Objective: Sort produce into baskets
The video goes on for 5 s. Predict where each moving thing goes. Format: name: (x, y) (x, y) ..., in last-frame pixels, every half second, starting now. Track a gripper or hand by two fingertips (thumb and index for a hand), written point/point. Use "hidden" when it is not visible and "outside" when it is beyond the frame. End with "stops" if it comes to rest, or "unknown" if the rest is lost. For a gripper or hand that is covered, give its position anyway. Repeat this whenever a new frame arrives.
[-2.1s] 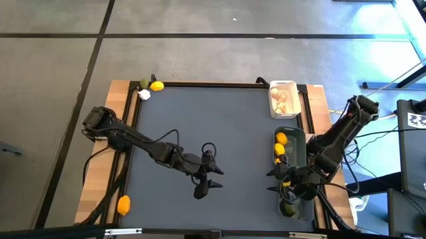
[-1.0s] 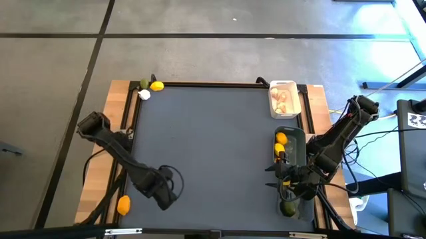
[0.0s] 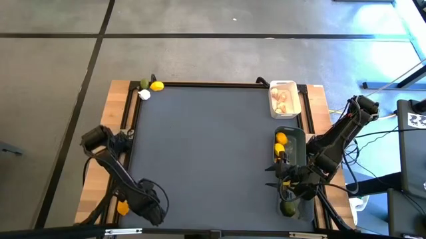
orange-yellow lemon: (124, 205) (124, 206) (125, 205) (127, 203) (129, 204) hidden hidden hidden hidden (169, 196) (198, 189)
robot's left gripper: (125, 200)/(134, 207) (119, 203)/(128, 209) (121, 203)/(127, 207) (126, 200)/(130, 203) (136, 195)/(139, 198) (139, 195)/(145, 204) (131, 200)/(134, 211) (132, 195)/(134, 206) (141, 197)/(143, 205) (167, 192)/(168, 202) (197, 184)/(196, 194)

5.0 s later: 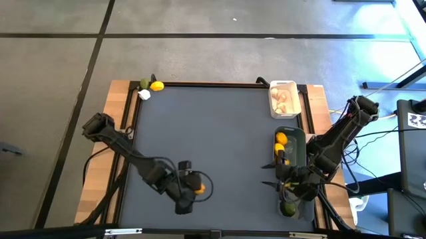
orange-yellow lemon: (198, 189) (219, 180) (228, 171) (231, 167) (232, 166) (232, 164) (233, 168) (234, 168) (238, 164) (248, 155) (272, 143)
robot's left gripper: (197, 184)/(196, 194) (221, 176)/(220, 186) (229, 167)/(229, 177) (233, 163)/(233, 173) (234, 163)/(235, 174) (234, 162)/(234, 173) (234, 163)/(235, 174) (236, 163)/(236, 174) (236, 161)/(236, 175) (219, 157)/(220, 170) (218, 156)/(220, 169)
robot's right gripper: (261, 182)/(262, 169) (249, 179)/(249, 165) (242, 179)/(242, 166) (239, 183)/(238, 169) (236, 181)/(236, 167) (234, 174)/(235, 161) (233, 175)/(234, 161) (230, 175)/(230, 162) (230, 173)/(230, 164) (244, 161)/(245, 152) (269, 150)/(272, 143)

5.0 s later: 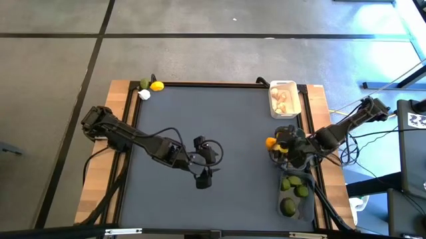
orange-yellow lemon: (272, 143) (277, 146) (282, 148) (288, 151) hidden hidden hidden (291, 157) hidden hidden hidden
robot's left gripper: (218, 156)/(220, 169) (218, 156)/(220, 169) (218, 156)/(220, 169) (218, 155)/(220, 168) (218, 155)/(220, 168) (218, 155)/(220, 168) (218, 153)/(220, 166) (213, 141)/(217, 153) (188, 121)/(194, 131) (166, 105)/(173, 114) (155, 92)/(163, 101)
robot's right gripper: (269, 150)/(272, 143) (284, 146)/(289, 141) (285, 149)/(290, 144) (285, 153)/(290, 147) (287, 156)/(292, 149) (283, 157)/(291, 147) (256, 159)/(261, 147) (241, 162)/(245, 149) (236, 168)/(239, 155) stops

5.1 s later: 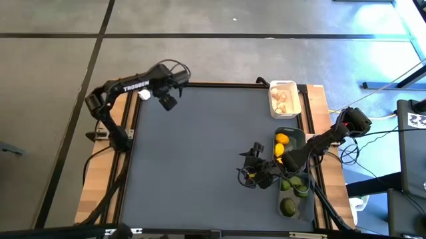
white garlic bulb: (144, 94) (144, 94) (144, 94) (144, 94) (144, 94) hidden hidden hidden (220, 139) (227, 148) (233, 153)
robot's left gripper: (153, 91)/(160, 99) (142, 92)/(149, 100) (141, 92)/(145, 101) (138, 92)/(142, 101) (139, 95)/(140, 98) (145, 94)/(145, 94) (162, 103)/(162, 103) (195, 125)/(195, 126) (214, 142)/(214, 143) (219, 149)/(219, 150) (227, 153)/(227, 154)
robot's right gripper: (236, 168)/(240, 155) (237, 166)/(241, 153) (236, 164)/(240, 152) (236, 164)/(240, 151) (236, 164)/(240, 151) (236, 164)/(240, 151) (240, 168)/(242, 155) (241, 167)/(243, 154) (236, 163)/(239, 149) (230, 159)/(235, 140) (229, 160)/(233, 142)

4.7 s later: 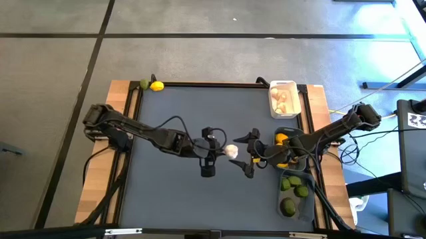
white garlic bulb: (231, 151) (234, 153) (234, 152) hidden hidden hidden hidden hidden hidden hidden (277, 104)
robot's left gripper: (225, 152)/(225, 153) (228, 154)/(228, 155) (228, 152)/(228, 154) (226, 148)/(226, 155) (224, 147)/(224, 154) (224, 147)/(224, 154) (223, 147)/(224, 154) (223, 147)/(224, 154) (223, 147)/(224, 154) (223, 147)/(224, 154) (222, 139)/(223, 146)
robot's right gripper: (229, 160)/(233, 141) (229, 161)/(233, 143) (230, 158)/(232, 149) (235, 155)/(237, 145) (254, 126)/(261, 118) (268, 108)/(275, 102) (274, 102)/(281, 97) (277, 105)/(284, 99) (276, 106)/(286, 98) (272, 104)/(283, 94) (254, 126)/(263, 114)

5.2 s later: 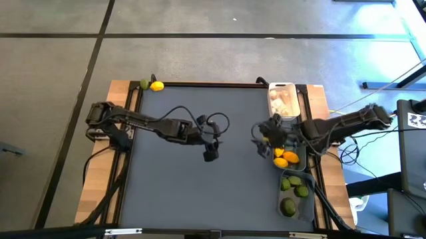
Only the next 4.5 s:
yellow lemon: (156, 86) (156, 86) (156, 86) (156, 86) (156, 86) (156, 86) (162, 87) (182, 96) (202, 115) (220, 138)
human hand on the left: outside outside outside (134, 233)/(125, 222) (130, 224)/(121, 211) (130, 224)/(123, 212) (136, 231)/(129, 219) outside outside outside
robot's left gripper: (220, 133)/(222, 143) (199, 112)/(204, 123) (178, 90)/(182, 100) (163, 79)/(167, 89) (157, 81)/(161, 90) (156, 83)/(159, 91) (161, 86)/(163, 91) (180, 91)/(182, 97) (202, 113)/(203, 120) (221, 134)/(221, 142)
robot's right gripper: (251, 139)/(258, 126) (248, 154)/(253, 139) (247, 155)/(251, 140) (247, 154)/(251, 139) (247, 154)/(251, 139) (246, 153)/(251, 138) (246, 155)/(251, 139) (246, 155)/(251, 140) (239, 152)/(245, 137) (231, 151)/(237, 135)

